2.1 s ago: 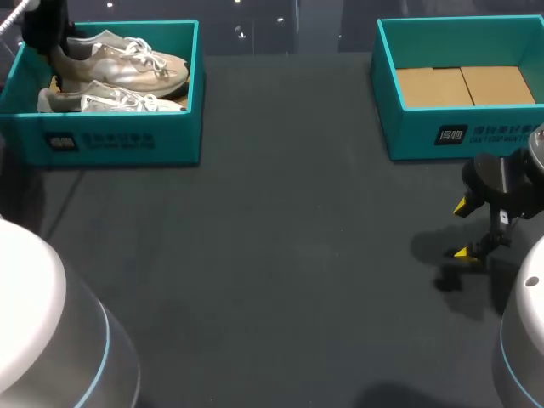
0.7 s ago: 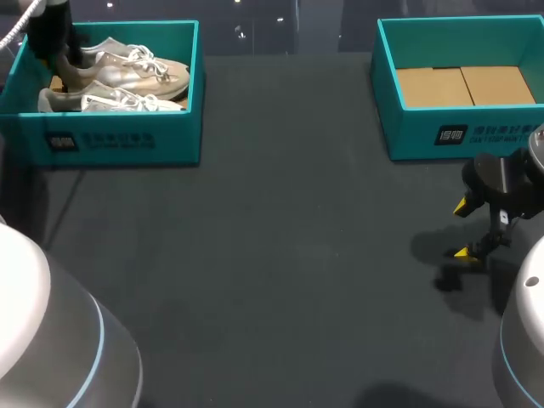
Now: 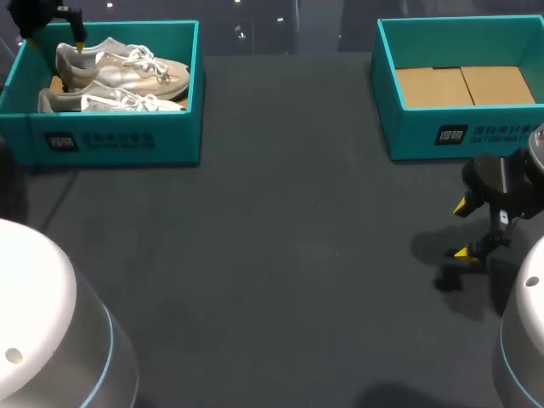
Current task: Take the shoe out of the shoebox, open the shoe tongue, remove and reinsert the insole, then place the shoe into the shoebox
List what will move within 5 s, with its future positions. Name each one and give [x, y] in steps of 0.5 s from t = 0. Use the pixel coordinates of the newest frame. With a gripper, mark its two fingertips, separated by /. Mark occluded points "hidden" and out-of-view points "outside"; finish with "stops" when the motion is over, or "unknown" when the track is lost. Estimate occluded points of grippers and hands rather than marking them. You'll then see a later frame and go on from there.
white sneaker with black logo: [111, 110] [111, 110] [111, 110] [111, 110] [111, 110] [111, 110] [111, 109] [110, 108] [96, 95] [84, 70] [85, 44]
robot's left gripper: [77, 52]/[38, 48] [67, 64]/[24, 59] [65, 77]/[22, 73] [63, 96]/[20, 91] [63, 109]/[28, 106] [60, 116]/[30, 113] [60, 123]/[35, 120] [47, 124]/[40, 123] [31, 111]/[25, 111] [13, 77]/[6, 77] [5, 52]/outside

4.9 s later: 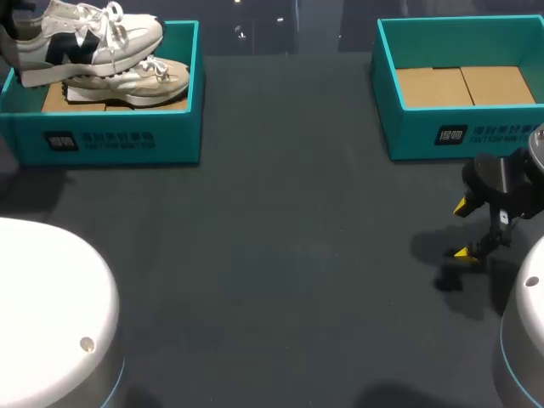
white sneaker with black logo: [82, 46] [94, 35] [113, 33] [163, 65] [216, 101] [270, 144] [298, 175] [305, 202] [307, 229] [311, 242] [315, 245]
robot's left gripper: [5, 54]/outside [11, 49]/[4, 49] [35, 37]/[28, 36] [81, 63]/[73, 61] [129, 102]/[121, 101] [180, 143]/[173, 142] [212, 176]/[204, 174] [219, 198]/[212, 197] [222, 221]/[215, 220] [230, 233]/[224, 231] [236, 234]/[229, 233]

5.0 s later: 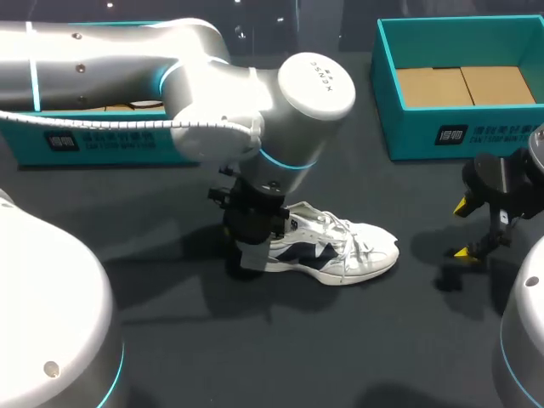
robot's left gripper: [236, 234]/[229, 233] [237, 235]/[231, 234] [254, 234]/[230, 229] [253, 227]/[203, 230] [242, 219]/[194, 231] [228, 209]/[185, 234] [215, 207]/[181, 242] [197, 205]/[178, 243] [193, 215]/[180, 253] [192, 215]/[183, 252] [196, 218]/[189, 254]

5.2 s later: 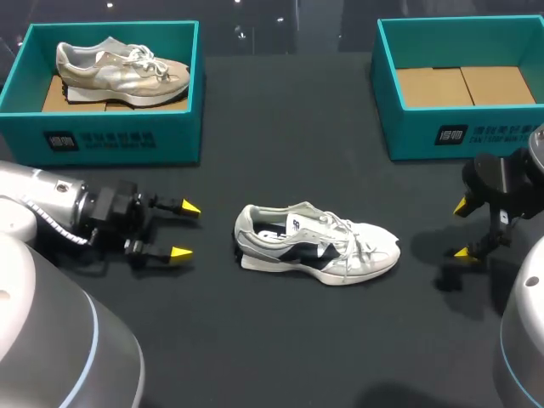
robot's left gripper: [198, 218]/[191, 254] [215, 217]/[209, 253] [233, 217]/[227, 252] [243, 221]/[237, 256] [255, 223]/[250, 258] [264, 226]/[259, 262] [273, 226]/[268, 262] [276, 228]/[271, 261] stops
robot's right gripper: [459, 260]/[458, 221] [459, 260]/[458, 221] [459, 260]/[458, 221] [459, 260]/[458, 221] [459, 260]/[458, 221] [459, 260]/[458, 221] [459, 260]/[458, 221] [459, 260]/[458, 221] [459, 260]/[458, 221] [459, 260]/[458, 221] [446, 244]/[455, 209]

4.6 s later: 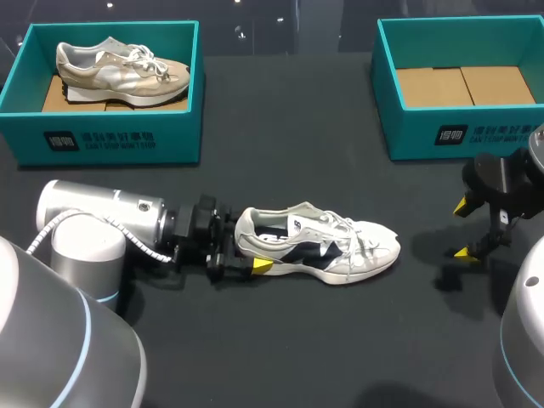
robot's right gripper: [459, 260]/[458, 221] [434, 238]/[448, 207] [384, 231]/[422, 211] [348, 232]/[392, 213] [327, 225]/[378, 216] [300, 224]/[352, 219] [287, 225]/[337, 220] [280, 227]/[329, 219] [280, 231]/[326, 221] [279, 235]/[323, 223] [290, 241]/[332, 226]

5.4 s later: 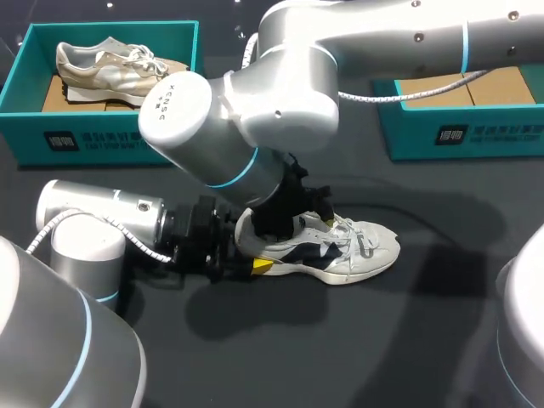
robot's right gripper: [303, 235]/[329, 226] [317, 229]/[325, 227] [337, 216]/[338, 216] [349, 215]/[350, 215] [365, 218]/[367, 217] [367, 225]/[391, 222] [381, 223]/[405, 219] [358, 200]/[381, 189] [318, 187]/[319, 187] [292, 199]/[292, 198] [284, 213]/[284, 213]

